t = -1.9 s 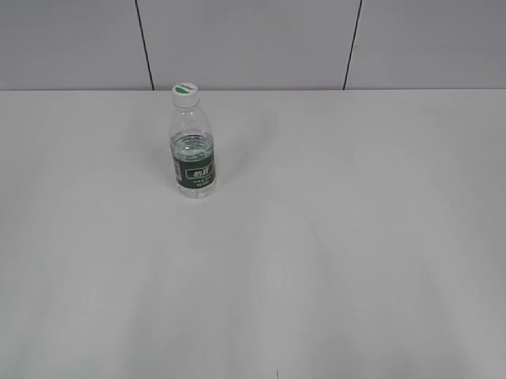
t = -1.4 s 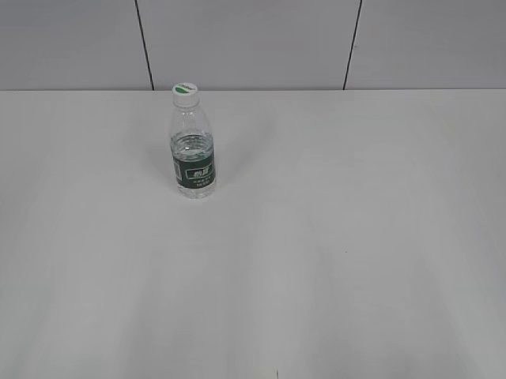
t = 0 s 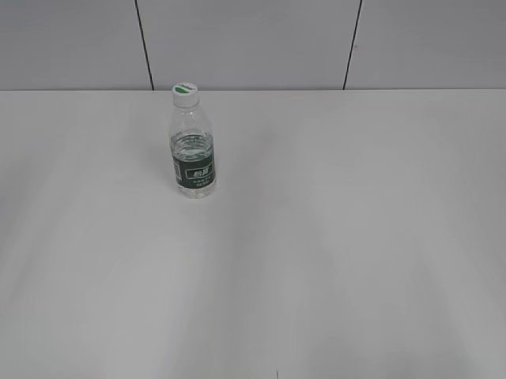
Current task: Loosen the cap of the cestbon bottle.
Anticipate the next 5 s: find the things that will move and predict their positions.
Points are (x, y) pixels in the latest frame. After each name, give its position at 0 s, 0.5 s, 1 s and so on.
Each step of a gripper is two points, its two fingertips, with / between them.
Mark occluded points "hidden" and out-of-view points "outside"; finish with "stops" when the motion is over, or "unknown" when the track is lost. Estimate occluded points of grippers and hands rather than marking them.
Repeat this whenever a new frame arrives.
robot's left gripper: outside outside outside (24, 71)/(57, 79) (101, 126)/(121, 146) (147, 139)/(164, 161) (159, 158)/(177, 177) (178, 155)/(197, 172) (202, 146)/(221, 162) (204, 144)/(221, 157) (206, 146)/(221, 158)

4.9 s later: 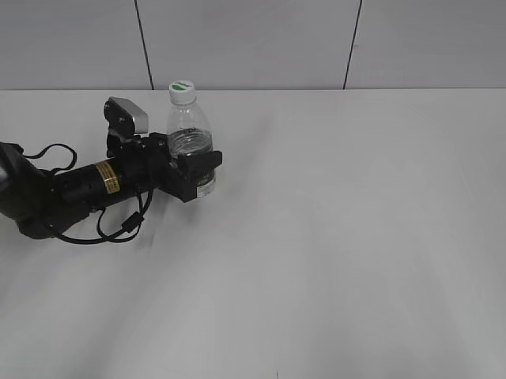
clear water bottle with white cap: (190, 143) (199, 153) (234, 166) (268, 180) (272, 184) (268, 185) (264, 187) stops
robot's left gripper: (205, 144)/(219, 156) (215, 155)/(228, 169) (230, 154)/(240, 174) (291, 187)/(298, 212) (287, 195)/(298, 215) (280, 189)/(291, 208) (281, 190)/(291, 210) stops

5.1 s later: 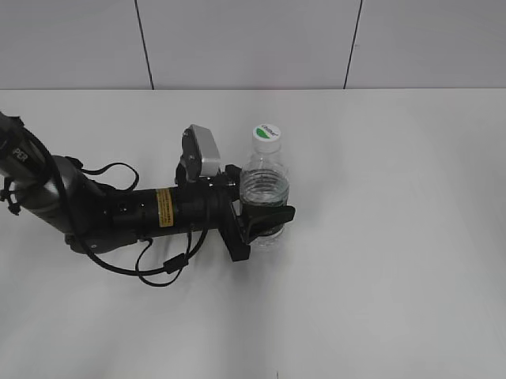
robot's left gripper: (282, 191)/(292, 212) (282, 192)/(292, 213) (283, 193)/(293, 215) (283, 194)/(293, 215) (285, 197)/(294, 220) stops
robot's right gripper: outside outside (473, 68)/outside (407, 114)/(448, 109) (336, 123)/(376, 115) (282, 126)/(322, 115) (267, 137)/(308, 124) (262, 138)/(303, 126) (249, 140)/(289, 127) (246, 151)/(286, 137) (254, 147)/(275, 139)

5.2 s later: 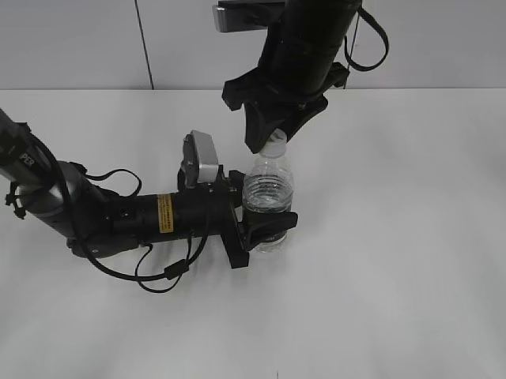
robot's right gripper: (254, 147)/(275, 139) (257, 148)/(271, 136) (256, 150)/(262, 135) (259, 152)/(258, 134) (262, 153)/(255, 135) (269, 154)/(255, 136) (268, 154)/(256, 135) (253, 143)/(252, 104) (241, 100)/(273, 77) (240, 85)/(287, 78) (248, 122)/(294, 114)

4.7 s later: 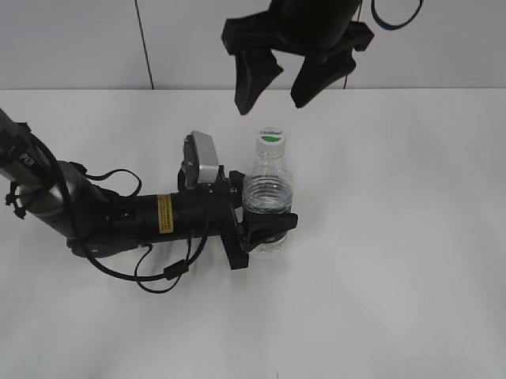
robot's right gripper: (246, 112)/(292, 104) (248, 127)/(293, 119) (247, 140)/(291, 130) (250, 146)/(288, 137) (258, 144)/(279, 138) (262, 148)/(274, 135) (268, 151)/(265, 132) (280, 149)/(266, 131) (286, 147)/(266, 131) (284, 155)/(260, 127) (280, 151)/(265, 111)

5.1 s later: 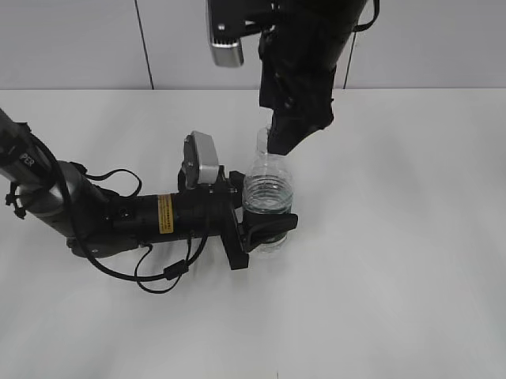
robot's right gripper: (277, 144)/(266, 103) (256, 123)/(283, 95) (260, 110)/(308, 100) (252, 125)/(301, 118) (249, 138)/(296, 130) (249, 139)/(295, 130) (249, 139)/(295, 130) (250, 140)/(295, 130) (251, 146)/(290, 137) (260, 146)/(279, 137) (264, 149)/(275, 134)

